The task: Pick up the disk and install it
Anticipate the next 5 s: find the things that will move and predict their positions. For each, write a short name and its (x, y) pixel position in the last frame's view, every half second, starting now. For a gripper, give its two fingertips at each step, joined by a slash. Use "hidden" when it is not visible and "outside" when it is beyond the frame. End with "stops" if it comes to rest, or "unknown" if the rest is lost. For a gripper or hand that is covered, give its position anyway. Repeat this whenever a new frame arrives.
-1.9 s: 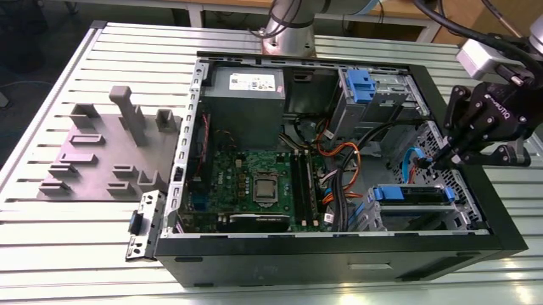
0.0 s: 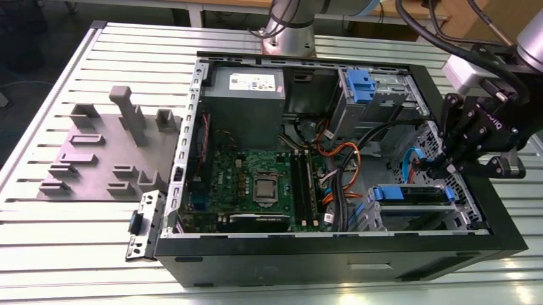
gripper: (437, 171)/(439, 175) (437, 172)/(439, 176) (437, 172)/(439, 176) (437, 172)/(439, 176) (435, 172)/(437, 176) (433, 173)/(435, 177) (433, 178)/(435, 182) stops

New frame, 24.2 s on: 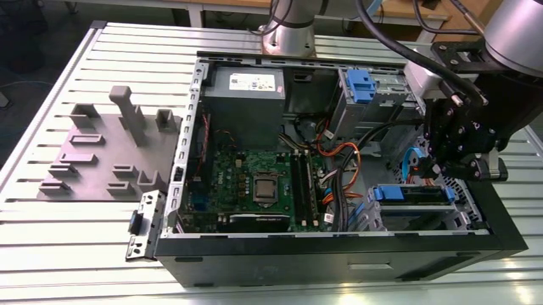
gripper: (427, 174)/(428, 174) (428, 172)/(429, 172) (431, 168)/(431, 169) (428, 162)/(428, 162) (426, 156)/(426, 156) (425, 155)/(426, 157) (422, 154)/(426, 162) (419, 152)/(426, 165) (417, 152)/(423, 165) stops

